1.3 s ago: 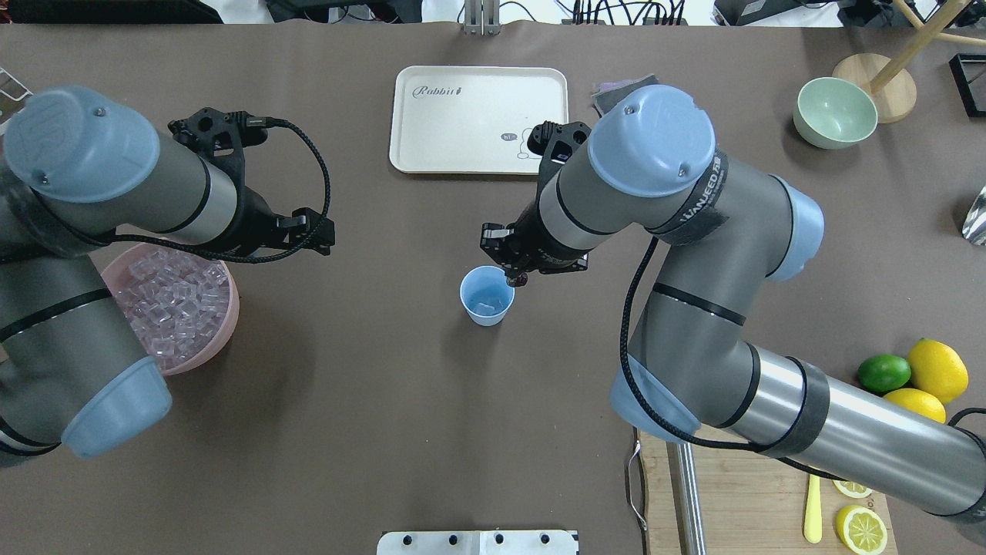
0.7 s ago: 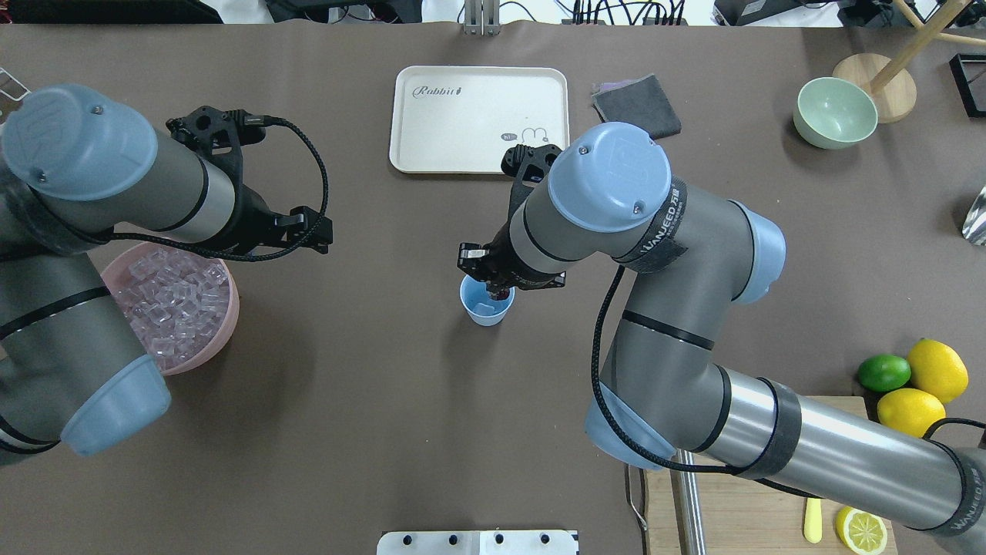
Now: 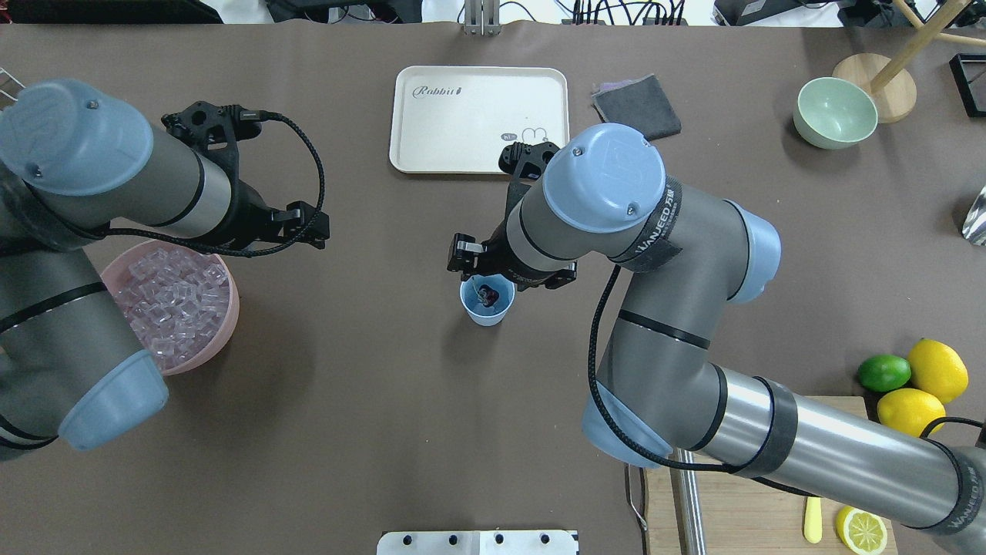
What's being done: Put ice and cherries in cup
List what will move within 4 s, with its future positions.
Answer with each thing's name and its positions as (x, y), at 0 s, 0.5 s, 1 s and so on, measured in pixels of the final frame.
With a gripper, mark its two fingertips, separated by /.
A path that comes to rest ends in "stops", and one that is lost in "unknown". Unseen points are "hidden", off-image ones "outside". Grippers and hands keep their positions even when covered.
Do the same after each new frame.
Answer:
robot's left gripper: (254, 248)/(319, 241) (151, 204)/(219, 203) outside outside outside outside outside stops
robot's right gripper: (468, 275)/(515, 283) (595, 212)/(650, 222) (877, 181)/(934, 174) outside outside outside outside outside outside

